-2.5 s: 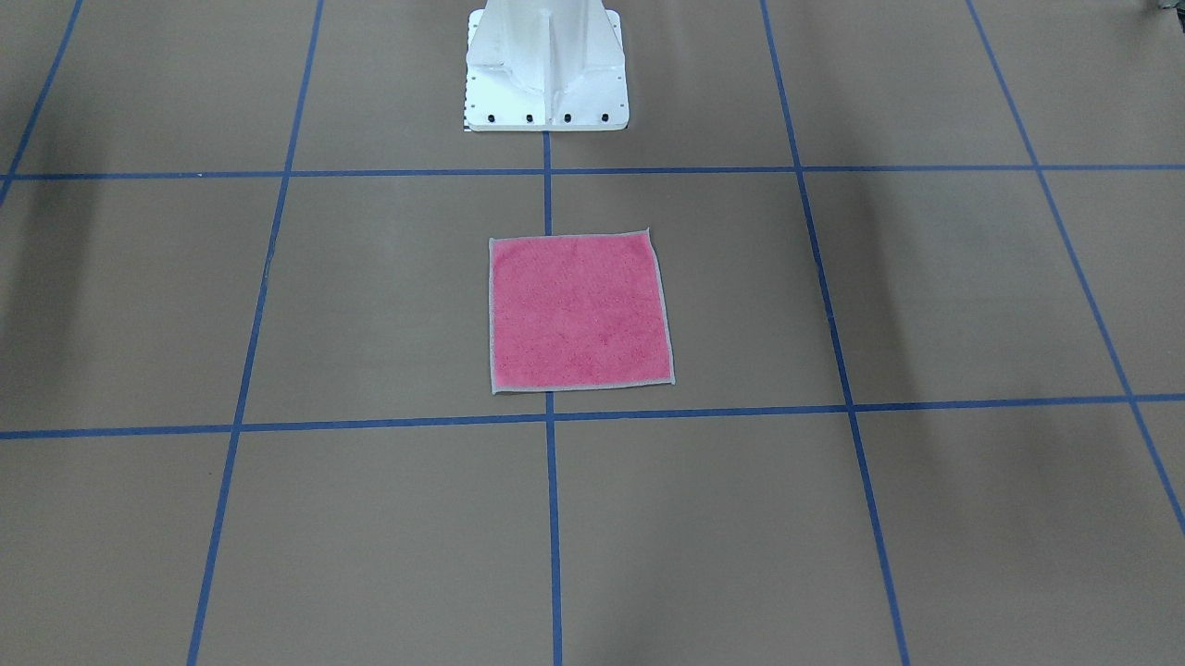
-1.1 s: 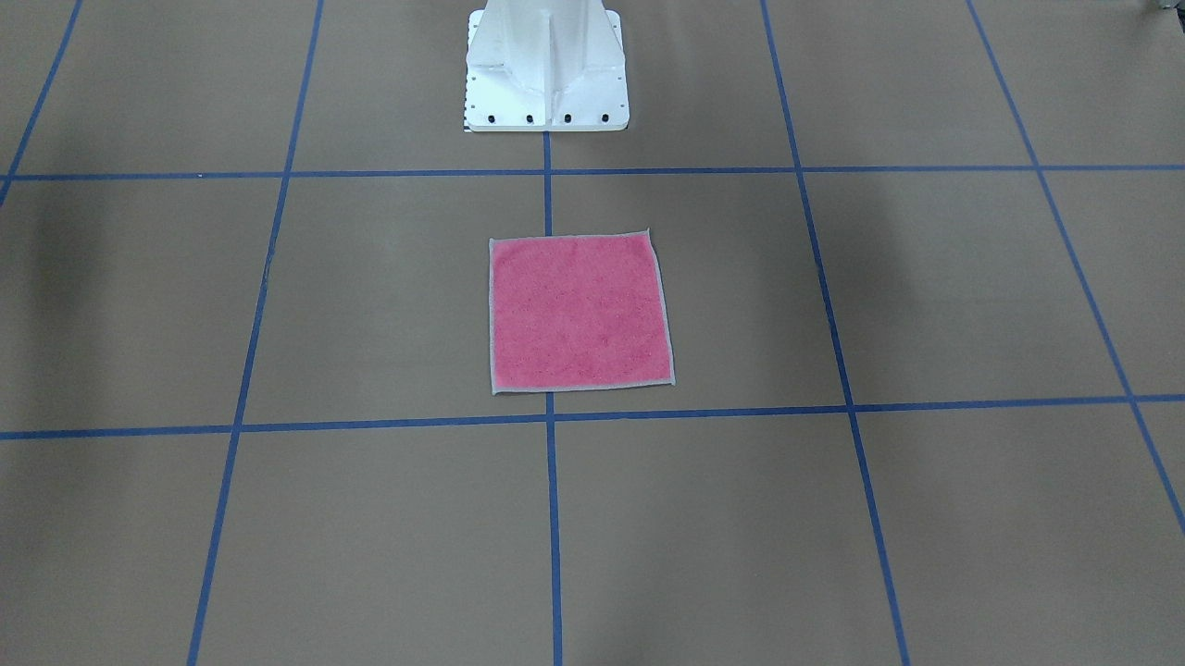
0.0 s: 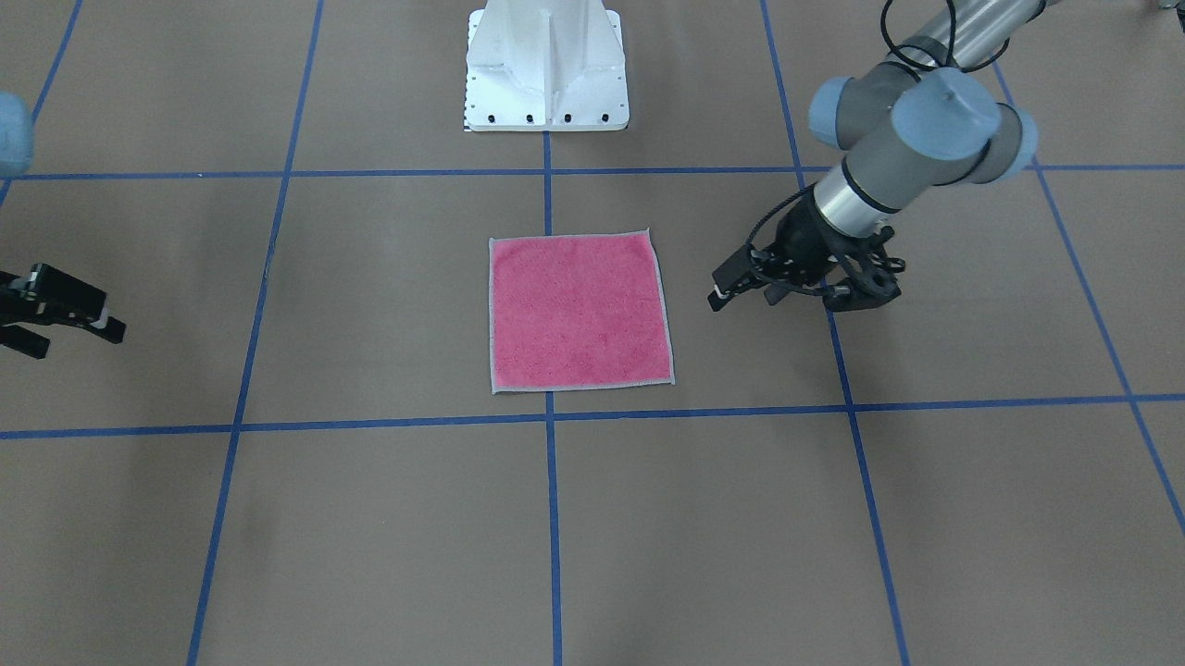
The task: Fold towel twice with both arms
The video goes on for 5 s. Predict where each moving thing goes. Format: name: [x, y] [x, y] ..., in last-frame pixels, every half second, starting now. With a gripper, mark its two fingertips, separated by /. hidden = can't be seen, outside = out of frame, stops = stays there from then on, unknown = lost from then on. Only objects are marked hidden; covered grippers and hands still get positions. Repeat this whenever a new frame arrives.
robot's left gripper: [768, 303]/[716, 307] [700, 271]/[650, 275] [673, 258]/[622, 261] [668, 255]/[618, 257] [661, 247]/[612, 250] stops
robot's right gripper: [119, 336]/[49, 351] [309, 321]/[251, 321] [406, 290]/[350, 289] [477, 254]/[422, 253] [496, 242]/[442, 241] [509, 234]/[462, 235] [526, 240]/[474, 241] [529, 246]/[477, 245] [525, 250]/[483, 249] stops

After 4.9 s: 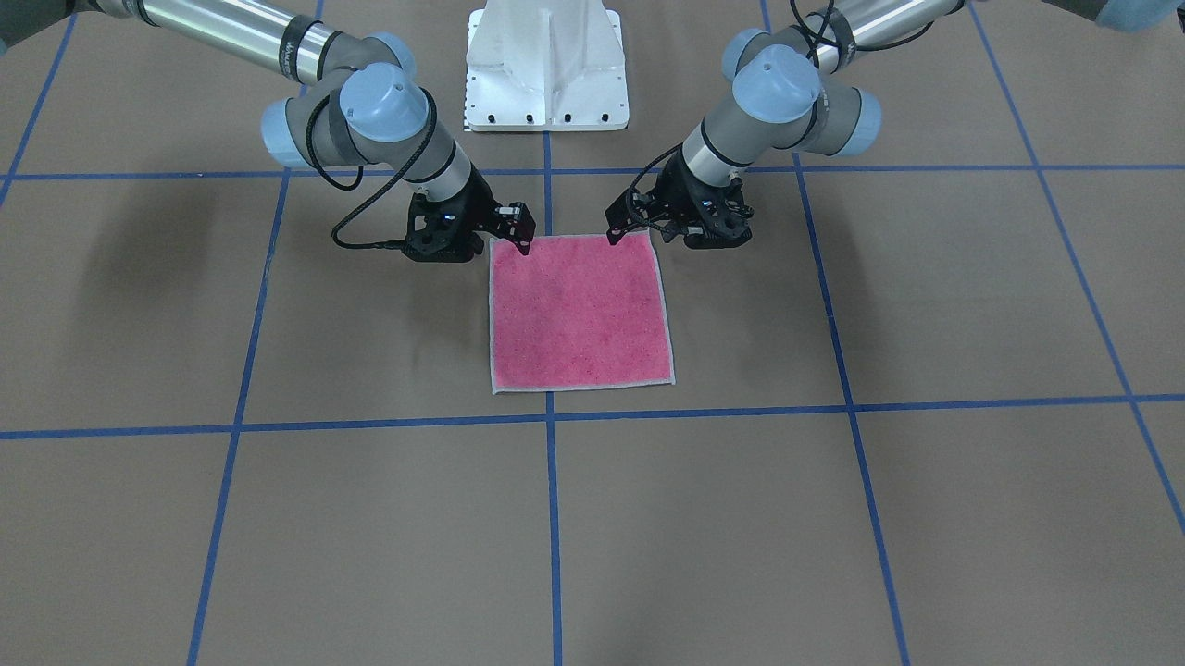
robot's left gripper: [661, 240]/[611, 241] [661, 240]/[611, 241] [660, 240]/[611, 241] [660, 239]/[610, 241] [660, 239]/[610, 240] [658, 238]/[608, 239] [654, 237]/[608, 238] [647, 239]/[610, 240] [630, 241]/[627, 241] [620, 232]/[620, 232] [629, 238]/[629, 238]
robot's right gripper: [526, 249]/[485, 249] [525, 249]/[487, 249] [525, 249]/[488, 249] [512, 251]/[506, 251] [512, 249]/[511, 249] [516, 244]/[515, 244] [516, 244]/[515, 244] [515, 245]/[514, 245] [515, 245]/[514, 245] [512, 243]/[511, 243] [498, 250]/[497, 250]

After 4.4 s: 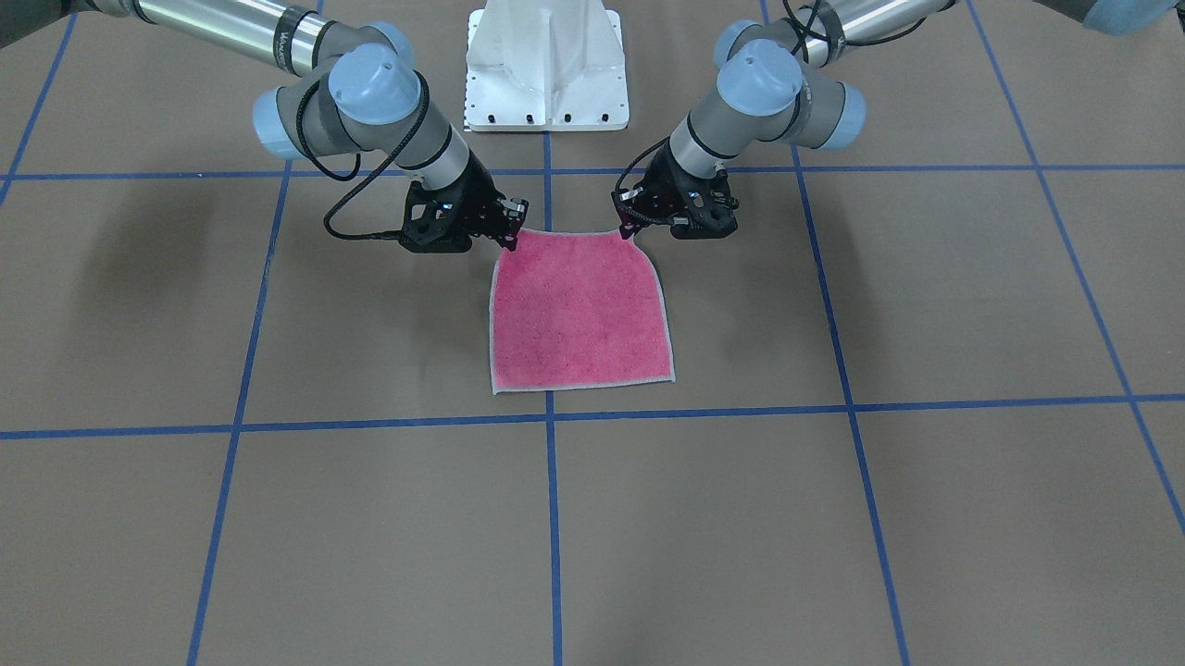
pink and grey towel: [580, 311] [577, 309] [575, 318] [574, 327] [575, 334] [576, 341] [576, 345] stops
robot's left gripper: [624, 236]/[623, 236] [623, 231]/[623, 231] [640, 254]/[640, 254] [639, 266]/[639, 266] [639, 270]/[639, 270] [636, 280]/[636, 280] [640, 298]/[640, 298] [646, 305]/[645, 305] [643, 307]/[642, 307] [666, 298]/[624, 309] [670, 296]/[622, 310]
robot's right gripper: [513, 245]/[512, 245] [503, 244]/[502, 244] [490, 265]/[489, 265] [503, 292]/[502, 292] [499, 325]/[499, 324] [502, 331]/[501, 331] [505, 340]/[504, 340] [509, 347]/[508, 347] [510, 349]/[504, 348] [527, 348]/[485, 343] [532, 347]/[476, 340]

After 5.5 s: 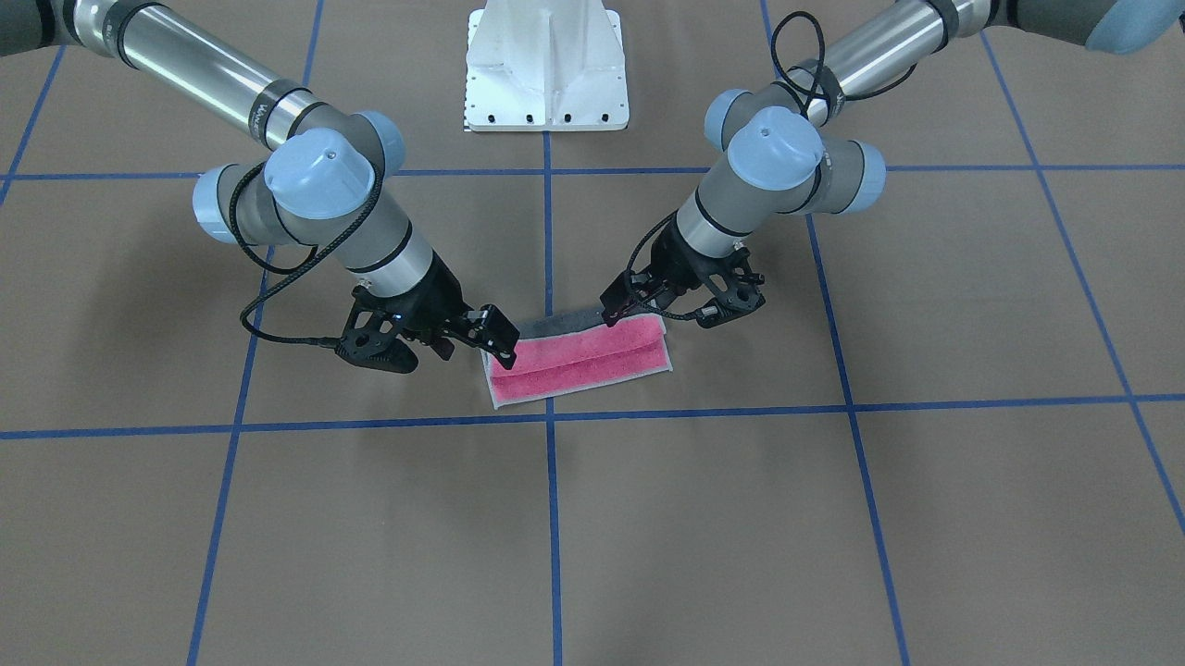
robot's left gripper: [657, 306]/[608, 321] [647, 316]/[598, 332] [644, 324]/[595, 340] [624, 324]/[575, 341] [610, 328]/[560, 345] [602, 336]/[551, 353] [589, 353]/[537, 370] [584, 356]/[533, 373] [572, 367]/[519, 385] [573, 380]/[520, 398] [572, 392]/[519, 411]
robot's right gripper: [511, 363]/[454, 354] [487, 374]/[429, 365] [485, 374]/[427, 365] [478, 377]/[420, 367] [466, 378]/[409, 367] [461, 379]/[405, 368] [460, 380]/[403, 370] [457, 380]/[400, 370] [450, 379]/[393, 369] [439, 375]/[383, 365] [430, 377]/[374, 368]

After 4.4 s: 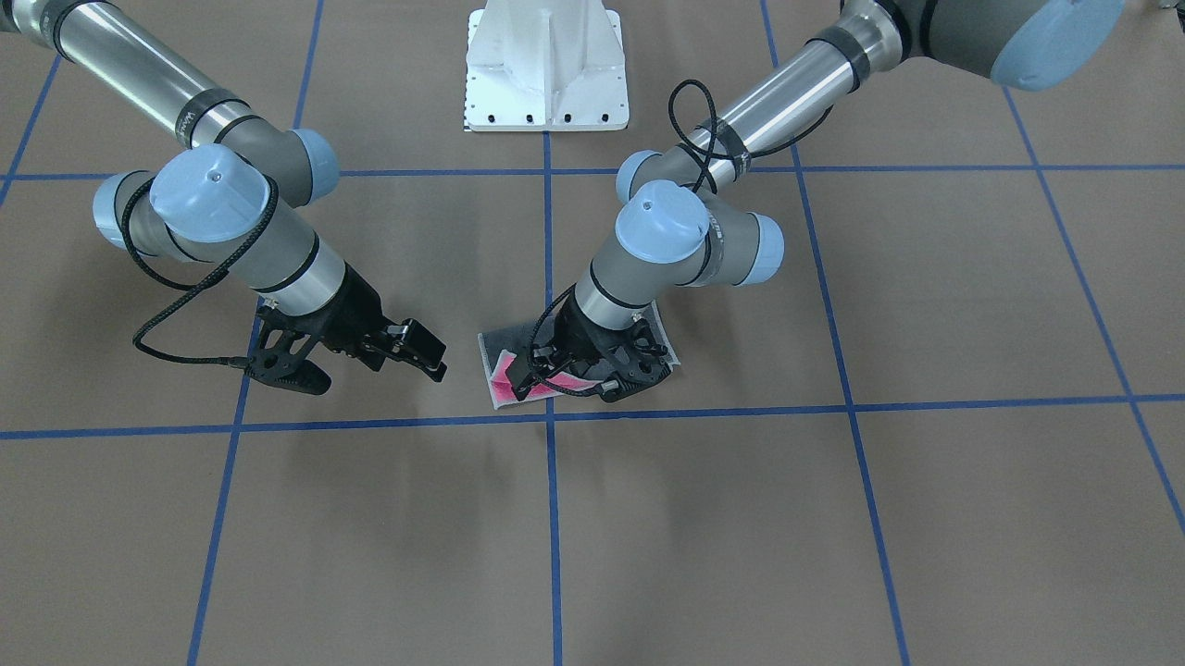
pink and grey towel: [576, 353] [576, 353] [576, 353] [576, 353] [576, 353] [576, 353] [574, 354] [570, 356] [565, 358] [549, 367] [524, 381]
robot's left gripper: [570, 375]/[517, 393] [573, 390]/[520, 409] [569, 400]/[514, 420] [590, 426]/[534, 449] [627, 440]/[571, 466] [640, 446]/[583, 472] [648, 447]/[592, 473] stops
robot's right gripper: [441, 375]/[385, 366] [432, 376]/[376, 367] [433, 371]/[376, 363] [464, 346]/[409, 338] [494, 347]/[439, 334] [505, 358]/[450, 342] [513, 353]/[460, 338] [503, 349]/[478, 342] [489, 348]/[488, 348] [454, 358]/[453, 358] [431, 389]/[430, 388]

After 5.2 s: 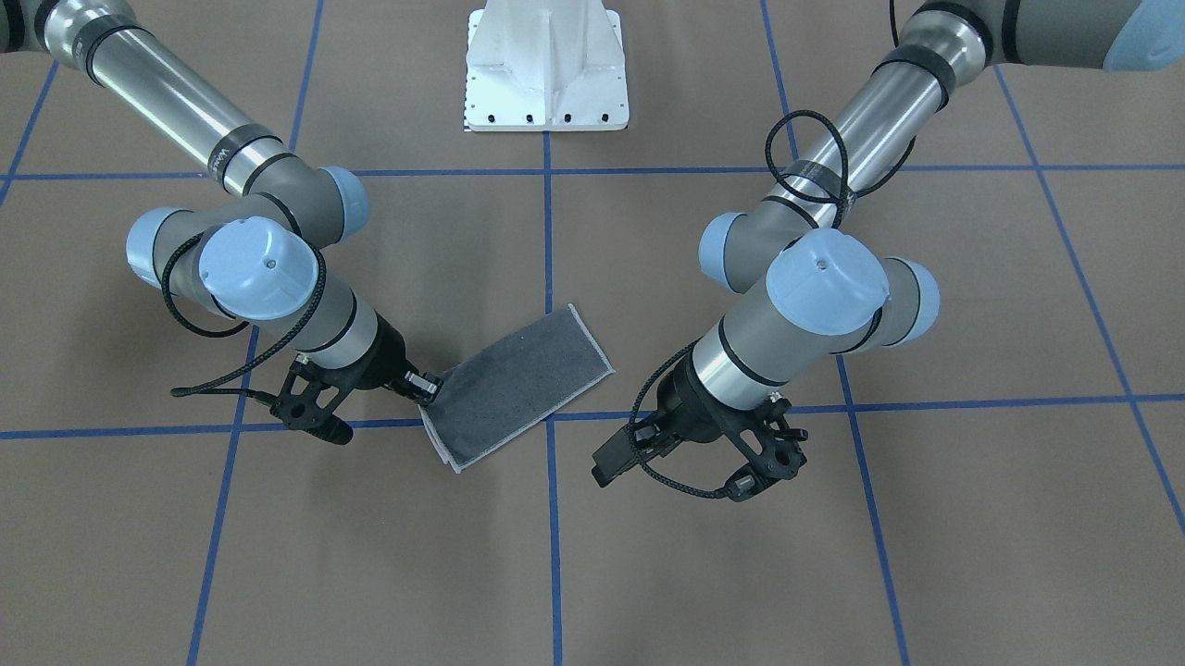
pink and grey towel: [515, 387] [514, 363] [512, 340] [511, 316] [527, 297] [542, 278] [554, 265] stops
robot's left gripper: [655, 452]/[599, 477] [657, 451]/[602, 477] [661, 452]/[605, 478] [664, 453]/[609, 479] [671, 457]/[616, 483] [674, 458]/[619, 484] [674, 457]/[619, 483] [693, 420]/[641, 442] [704, 309]/[663, 329] [636, 220]/[594, 239] [620, 192]/[577, 209]
robot's right gripper: [424, 406]/[423, 405] [398, 414]/[397, 414] [415, 331]/[414, 331] [478, 245]/[477, 245] [529, 193]/[528, 193] [557, 198]/[556, 198] [582, 204]/[558, 200] [580, 236]/[523, 226] [424, 343]/[368, 326] [267, 407]/[209, 395] [252, 414]/[193, 402]

